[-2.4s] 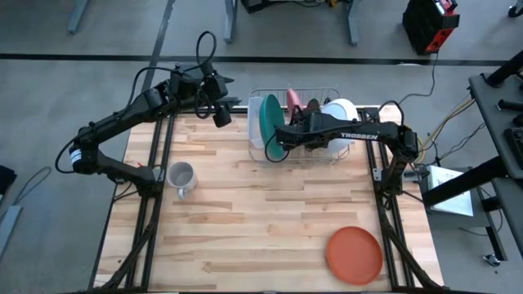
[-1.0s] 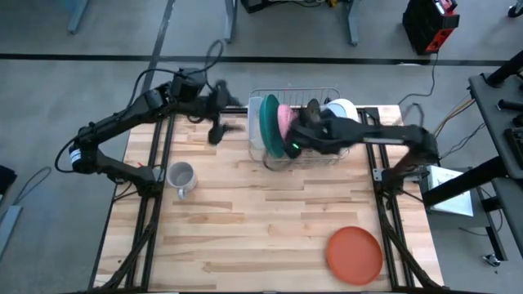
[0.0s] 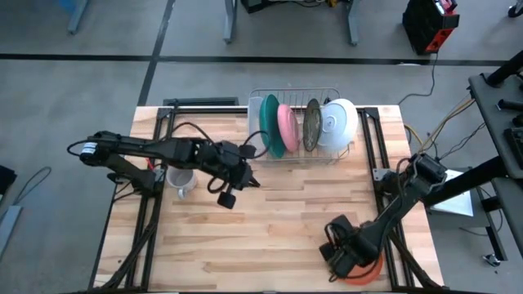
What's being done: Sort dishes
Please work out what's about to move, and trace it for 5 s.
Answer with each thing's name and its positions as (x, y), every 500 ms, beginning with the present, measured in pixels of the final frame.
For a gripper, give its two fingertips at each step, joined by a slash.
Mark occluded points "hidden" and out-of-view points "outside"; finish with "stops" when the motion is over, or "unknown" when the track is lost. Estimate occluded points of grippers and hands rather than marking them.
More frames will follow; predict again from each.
orange plate: (354, 255) (338, 249) (322, 242) (306, 236) (293, 242) (288, 243) (290, 244) (286, 247) (281, 251) (294, 230) (299, 173)
left gripper: (261, 185)/(259, 186) (262, 195)/(261, 197) (263, 206)/(262, 208) (265, 217)/(264, 219) (269, 223)/(267, 225) (263, 229)/(261, 230) (266, 231)/(264, 233) (264, 229)/(262, 231) (264, 223)/(263, 225) (265, 210)/(263, 213) (257, 199)/(256, 201)
right gripper: (343, 263)/(342, 258) (336, 250)/(334, 245) (328, 236)/(326, 232) (320, 223)/(319, 220) (311, 227)/(310, 225) (313, 229)/(311, 226) (312, 237)/(309, 234) (302, 246)/(297, 242) (289, 237)/(285, 234) (303, 215)/(300, 211) (305, 165)/(305, 162)

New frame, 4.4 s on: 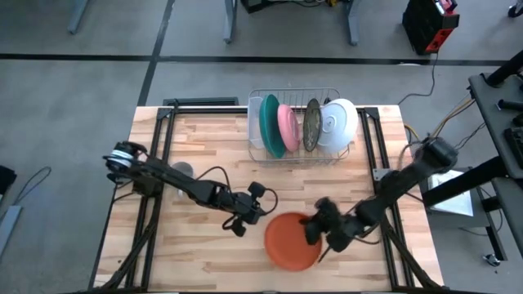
orange plate: (293, 241) (298, 184) (303, 127) (301, 109) (303, 116) (303, 122) (303, 125) stops
left gripper: (266, 212)/(265, 215) (259, 201)/(257, 204) (251, 191)/(250, 192) (246, 186)/(245, 188) (247, 184)/(246, 186) (247, 185)/(247, 187) (249, 188)/(248, 189) (249, 191)/(248, 193) (240, 192)/(240, 193) (230, 178)/(229, 180) (227, 167)/(227, 169)
right gripper: (302, 225)/(299, 221) (304, 175)/(304, 172) (306, 125)/(309, 123) (298, 106)/(302, 104) (298, 111)/(302, 109) (298, 116)/(302, 114) (297, 118)/(305, 116) (294, 129)/(305, 126) (282, 182)/(284, 174) (309, 188)/(308, 182) (331, 182)/(331, 180)

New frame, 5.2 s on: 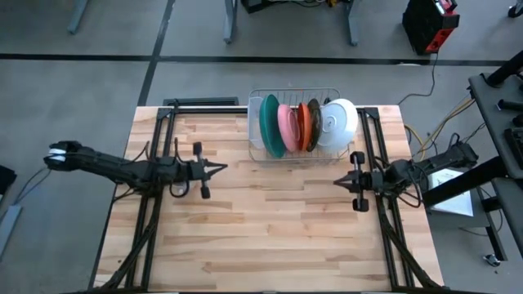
left gripper: (228, 165)/(228, 167) (208, 126)/(209, 127) (181, 105)/(183, 106) (176, 100)/(177, 101) stops

